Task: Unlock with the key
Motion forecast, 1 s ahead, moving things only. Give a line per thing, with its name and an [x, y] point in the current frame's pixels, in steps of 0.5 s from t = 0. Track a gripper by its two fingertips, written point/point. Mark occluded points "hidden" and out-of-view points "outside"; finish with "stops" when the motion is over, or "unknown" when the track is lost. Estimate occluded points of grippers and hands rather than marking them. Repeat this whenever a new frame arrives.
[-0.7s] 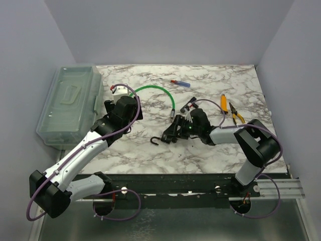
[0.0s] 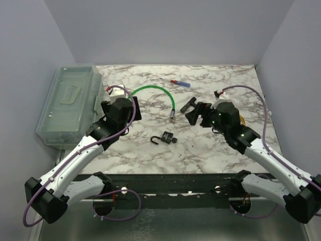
robot's right gripper: [186, 114]/[202, 115] [204, 118]/[219, 120] [207, 120]/[221, 122]

